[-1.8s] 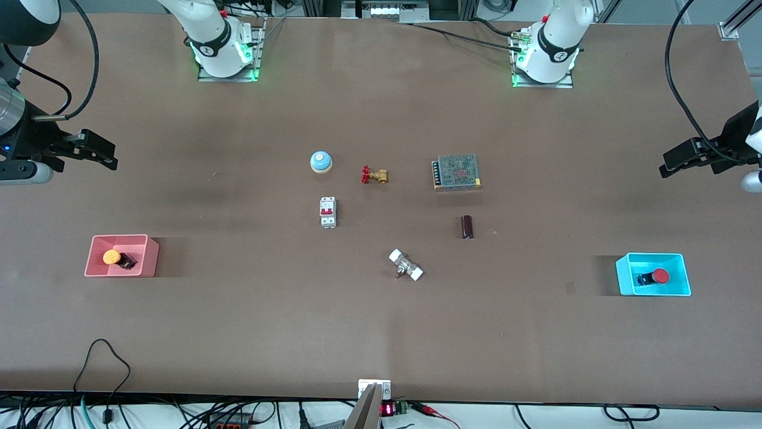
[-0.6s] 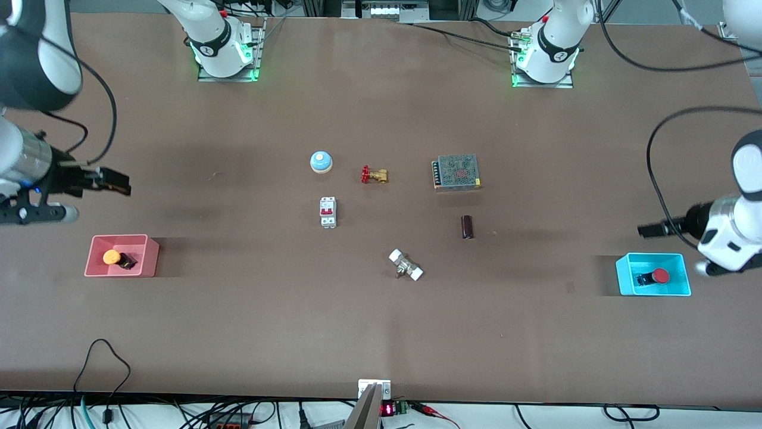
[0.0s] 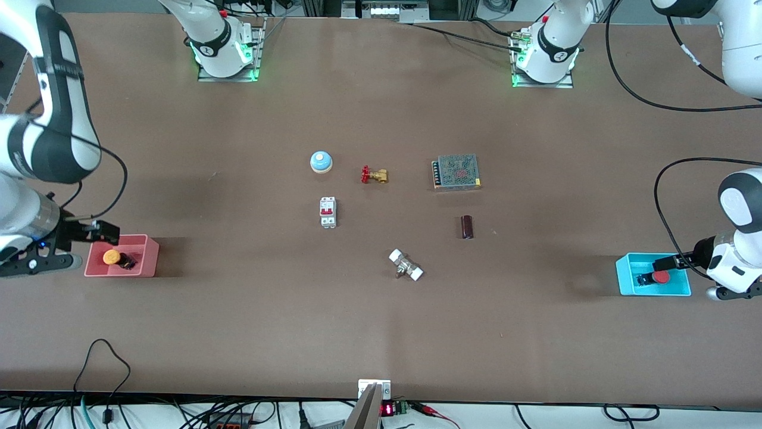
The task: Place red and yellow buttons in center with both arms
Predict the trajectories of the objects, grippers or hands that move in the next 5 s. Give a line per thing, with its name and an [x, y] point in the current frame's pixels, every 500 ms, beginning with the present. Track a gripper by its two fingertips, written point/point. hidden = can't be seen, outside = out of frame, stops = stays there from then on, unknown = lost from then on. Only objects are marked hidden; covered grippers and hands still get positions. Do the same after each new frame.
red push button: [654, 278] [654, 278] [654, 278] [654, 278] [654, 278] [647, 272] [624, 255] [602, 237] [570, 226] [548, 226] [545, 226]
robot's left gripper: [655, 267]/[688, 262] [642, 269]/[674, 266] [638, 276]/[669, 274] [643, 280]/[673, 277] [645, 280]/[666, 278] [649, 280]/[661, 279] [666, 279]/[678, 278] [638, 241]/[651, 241] [560, 226]/[572, 226] [541, 231]/[552, 232] [539, 231]/[561, 233]
robot's right gripper: [71, 247]/[114, 241] [81, 272]/[121, 266] [85, 266]/[124, 259] [90, 262]/[127, 256] [94, 261]/[130, 255] [99, 259]/[134, 255] [100, 260]/[134, 256] [95, 264]/[129, 260] [99, 263]/[129, 260] [106, 264]/[126, 261] [111, 263]/[124, 261]

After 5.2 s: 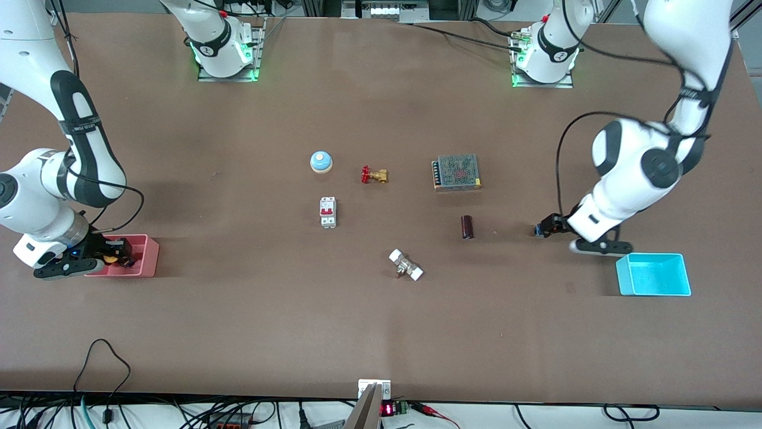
yellow push button: [118, 259] [112, 246] [150, 229] [230, 242] [247, 249] stops
robot's left gripper: [547, 234]/[578, 237] [601, 225]/[641, 225] [647, 209]/[693, 207] [655, 205]/[701, 202] [662, 201]/[708, 198] [660, 184]/[706, 182] stops
robot's right gripper: [110, 263]/[124, 260] [91, 251]/[106, 248] [144, 234]/[158, 233] [225, 249]/[239, 248] [238, 255]/[251, 254] [244, 256]/[257, 256] [241, 255]/[263, 255] [222, 261]/[256, 261] [132, 216]/[173, 217] [80, 180]/[125, 182] [80, 169]/[125, 171]

